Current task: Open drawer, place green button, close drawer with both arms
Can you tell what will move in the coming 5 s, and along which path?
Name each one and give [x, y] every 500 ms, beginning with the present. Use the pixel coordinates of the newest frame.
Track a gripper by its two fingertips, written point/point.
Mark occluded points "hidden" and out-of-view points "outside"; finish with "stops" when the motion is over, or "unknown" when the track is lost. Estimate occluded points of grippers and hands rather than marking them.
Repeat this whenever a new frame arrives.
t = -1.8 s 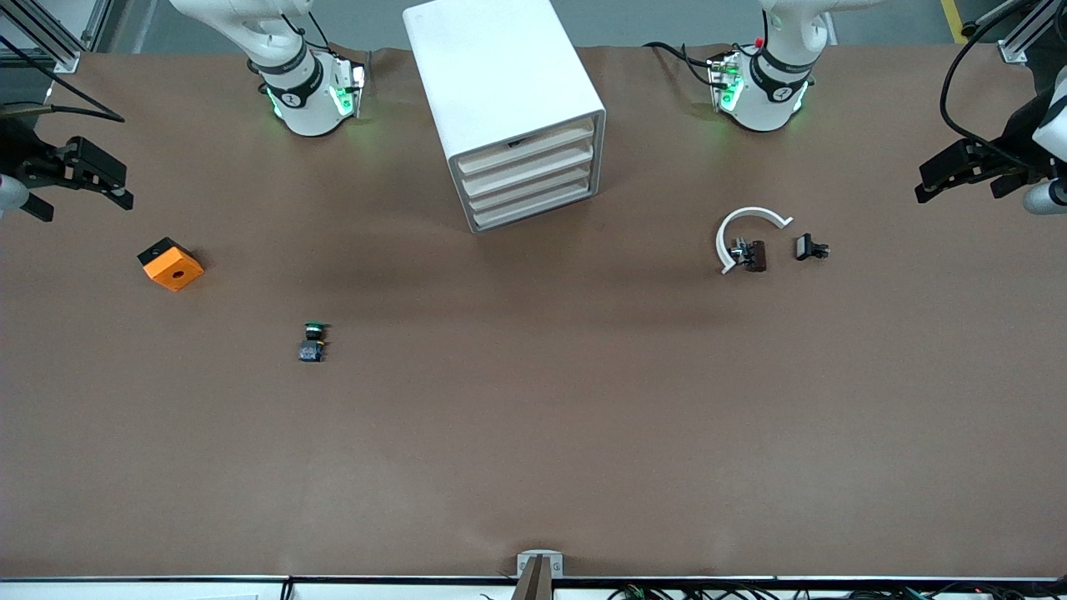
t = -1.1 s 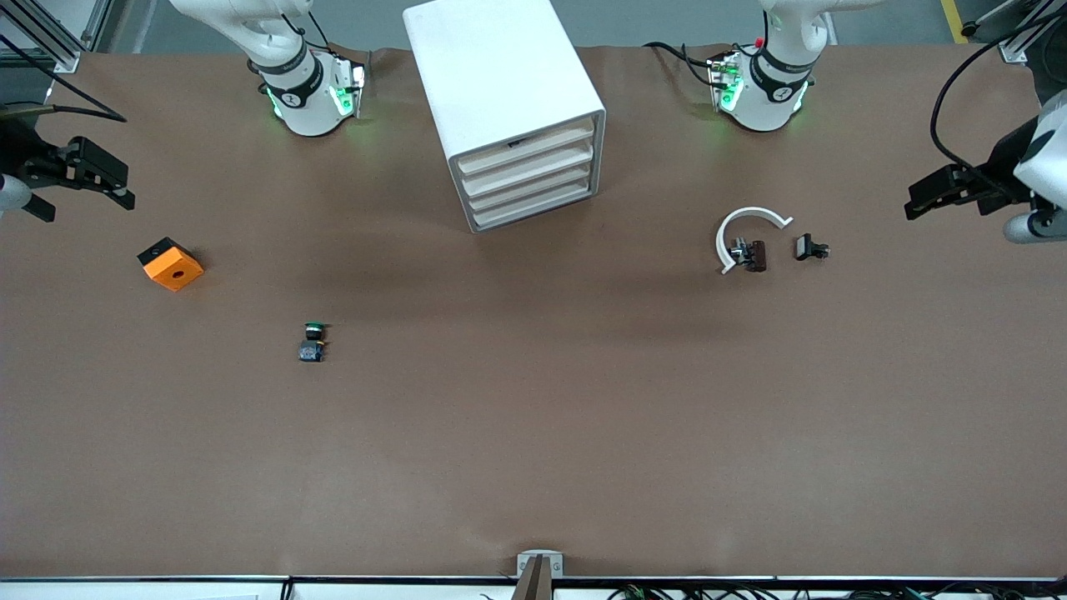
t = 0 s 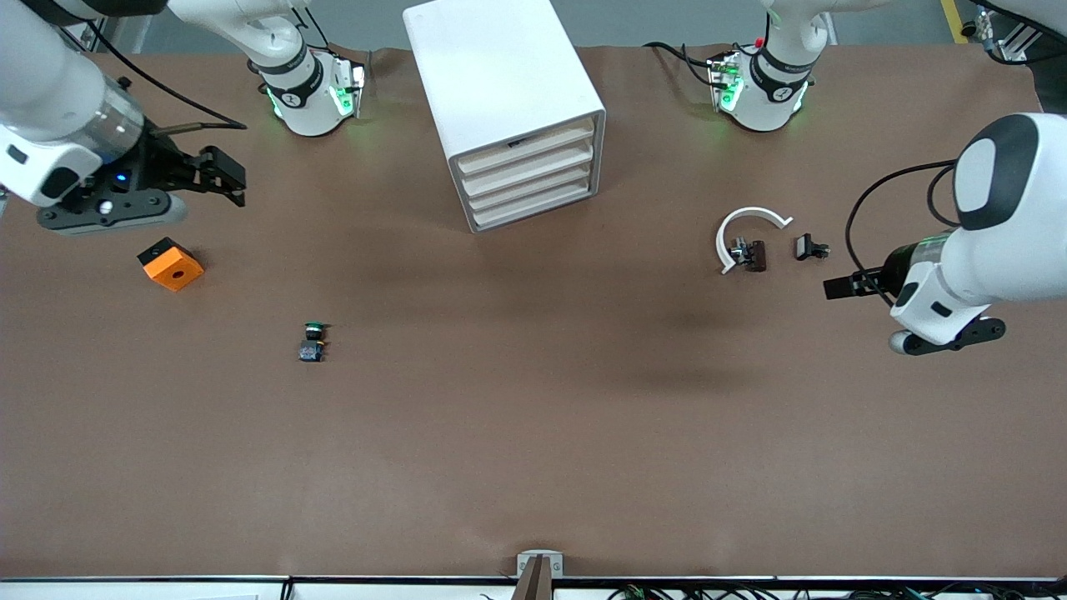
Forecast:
green push button: [313, 342] [313, 342] [313, 342] [313, 342] [313, 342] [313, 342] [314, 340] [314, 335] [315, 331] [339, 312] [397, 272]
white drawer: [522, 162] [522, 162] [522, 162] [522, 162] [522, 162] [522, 162] [522, 162] [522, 162] [522, 162] [526, 169] [535, 187]
robot's left gripper: [827, 290]/[882, 278] [766, 303]/[816, 282] [723, 307]/[763, 276] [666, 310]/[687, 268] [622, 293]/[628, 250] [588, 268]/[583, 230] [553, 230]/[547, 206] [537, 202]/[531, 181] [532, 191]/[528, 172] [529, 182]/[528, 177] [535, 192]/[534, 188]
robot's right gripper: [174, 211]/[242, 200] [252, 230]/[313, 230] [296, 271]/[349, 273] [291, 317]/[339, 317] [279, 343]/[325, 339] [288, 353]/[332, 349] [284, 351]/[325, 349] [299, 350]/[317, 349] [302, 344]/[321, 343] [314, 325]/[333, 325] [343, 290]/[364, 294]

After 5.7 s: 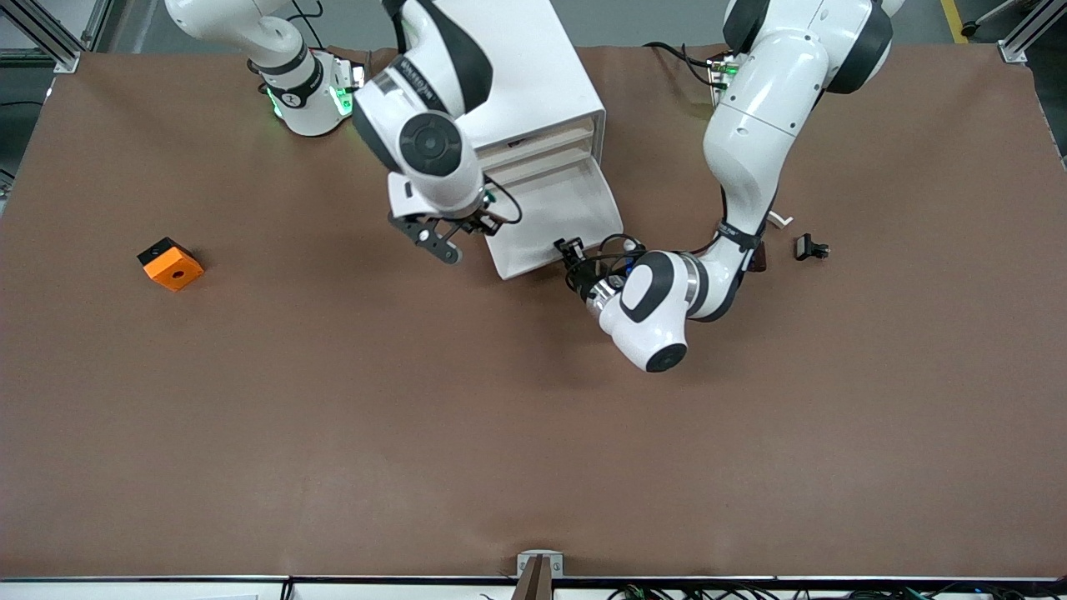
green push button: [473, 218] [526, 207] [539, 221] [540, 225] [540, 227] [540, 227] [540, 227] [540, 227] [540, 227] [538, 221] [531, 202]
robot's left gripper: [558, 246]/[557, 242] [570, 290]/[562, 262] [624, 356]/[615, 311] [700, 392]/[696, 335] [747, 387]/[766, 336] [704, 363]/[742, 326] [678, 348]/[723, 325] [649, 341]/[695, 328] [613, 316]/[657, 306] [564, 290]/[604, 284] [545, 252]/[584, 244]
robot's right gripper: [459, 212]/[477, 224] [511, 205]/[524, 220] [521, 217]/[533, 232] [526, 222]/[538, 237] [528, 220]/[541, 237] [526, 209]/[553, 243] [488, 197]/[522, 233] [390, 198]/[439, 224] [293, 215]/[346, 220] [196, 240]/[247, 236] [143, 241]/[201, 236]

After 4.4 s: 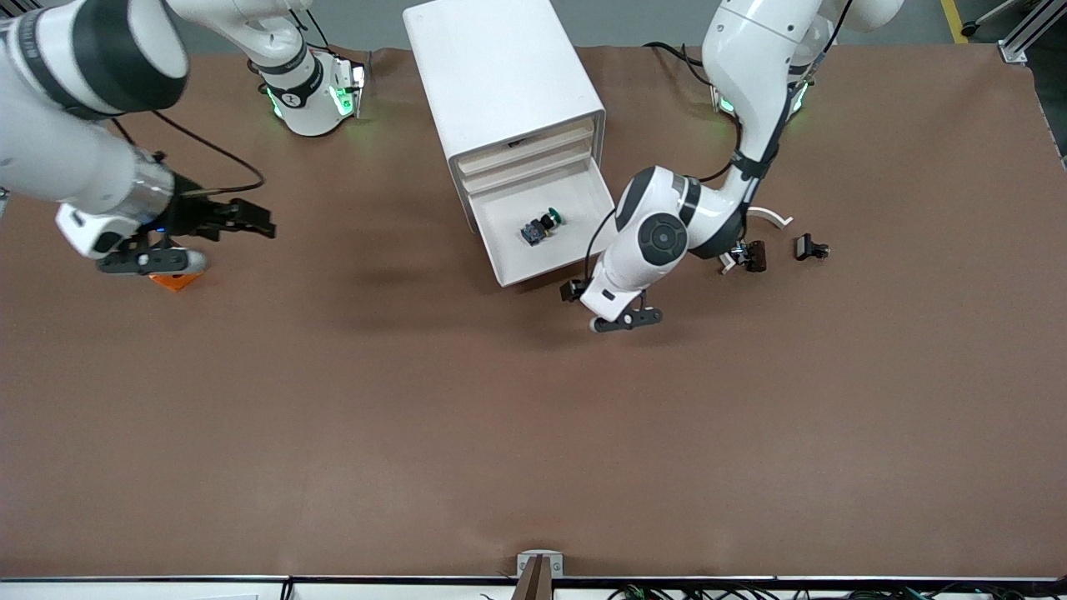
white drawer: [547, 218] [538, 199] [531, 182] [523, 165] stops
robot's left gripper: [573, 298]/[614, 292] [549, 265]/[588, 257] [531, 227]/[570, 219] [522, 209]/[560, 198] [522, 215]/[560, 202] [577, 296]/[614, 276] [694, 324]/[735, 294] [821, 286]/[870, 255] [929, 220]/[987, 199] [952, 192]/[1016, 174] [933, 189]/[1001, 179]
robot's right gripper: [223, 233]/[274, 231] [150, 243]/[205, 239] [130, 240]/[190, 235] [106, 231]/[172, 226] [90, 221]/[158, 217] [88, 227]/[156, 223] [87, 227]/[155, 223] [84, 227]/[153, 224] [88, 227]/[158, 222] [96, 229]/[165, 223] [101, 229]/[170, 223]

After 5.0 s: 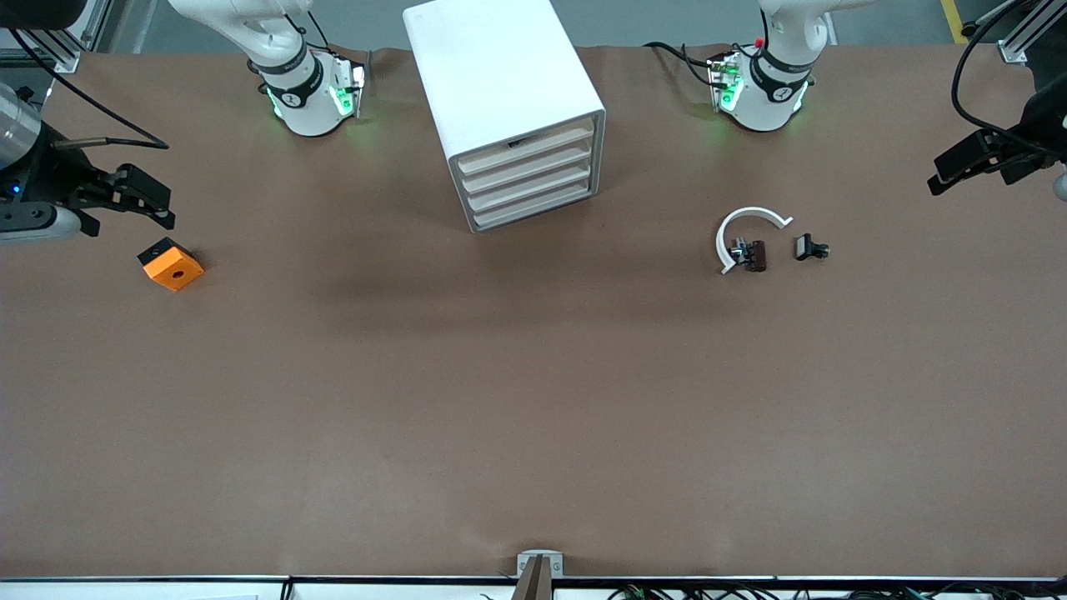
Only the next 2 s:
robot's left gripper: [934, 190]/[1001, 179] [905, 189]/[974, 183] [905, 189]/[974, 184] [909, 190]/[978, 185] [915, 195]/[983, 189]
robot's right gripper: [101, 229]/[170, 223] [99, 229]/[168, 223] [92, 230]/[161, 225] [80, 230]/[151, 225] [65, 229]/[137, 225]

